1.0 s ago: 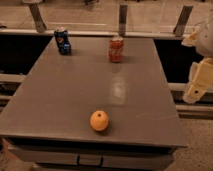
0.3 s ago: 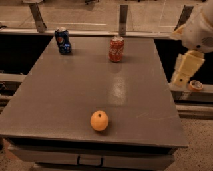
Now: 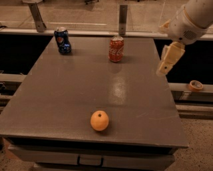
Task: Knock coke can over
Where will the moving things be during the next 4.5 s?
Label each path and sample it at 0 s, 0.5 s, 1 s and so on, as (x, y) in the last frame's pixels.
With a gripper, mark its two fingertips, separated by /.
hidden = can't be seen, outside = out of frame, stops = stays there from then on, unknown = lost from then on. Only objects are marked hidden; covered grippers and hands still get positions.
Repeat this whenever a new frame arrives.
red Coca-Cola can: (116, 49) (116, 49) (116, 49) (115, 49) (114, 49) (115, 68) (115, 72) (113, 72) (117, 71) (115, 71)
robot gripper: (160, 73)/(159, 30) (142, 64)/(143, 27) (128, 61)/(131, 32) (124, 63)/(124, 35) (119, 65)/(117, 39) (114, 70)/(103, 44) (111, 73)/(95, 45) (113, 70)/(99, 41) (125, 57)/(118, 29) (152, 38)/(152, 7)

